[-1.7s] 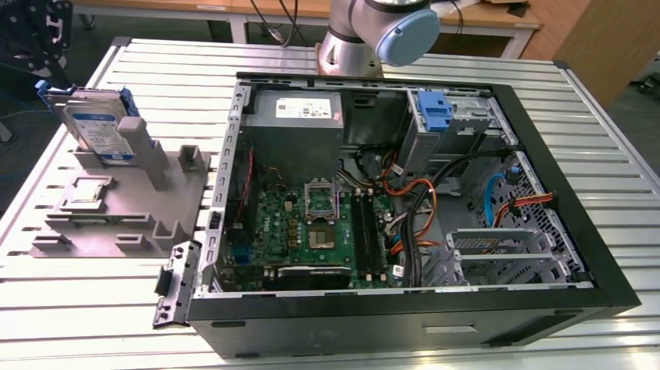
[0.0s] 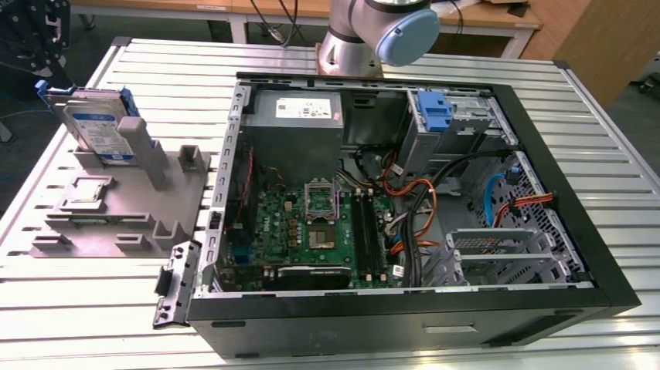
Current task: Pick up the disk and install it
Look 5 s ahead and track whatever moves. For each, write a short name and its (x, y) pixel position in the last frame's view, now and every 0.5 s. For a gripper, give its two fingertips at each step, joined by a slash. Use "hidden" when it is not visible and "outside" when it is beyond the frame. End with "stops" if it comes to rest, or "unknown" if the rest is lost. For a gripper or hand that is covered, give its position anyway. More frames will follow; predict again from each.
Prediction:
gripper: (63, 86)/(63, 86) (63, 86)/(63, 86) (62, 86)/(62, 86) (56, 83)/(55, 83) (56, 81)/(52, 85) (56, 81)/(52, 85) (56, 81)/(52, 85) (62, 76)/(50, 89) (65, 74)/(47, 92) (66, 74)/(47, 96) (67, 78)/(49, 99)

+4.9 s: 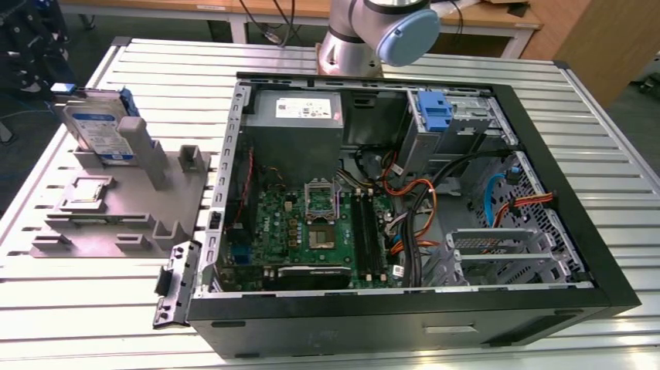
gripper: (67, 78)/(49, 99) (68, 79)/(50, 100) (69, 82)/(52, 104) (71, 85)/(54, 106) (71, 86)/(55, 107) (72, 86)/(55, 107) (72, 86)/(55, 107) (71, 86)/(55, 107) (69, 86)/(53, 107) (71, 88)/(55, 109) (72, 90)/(57, 111)

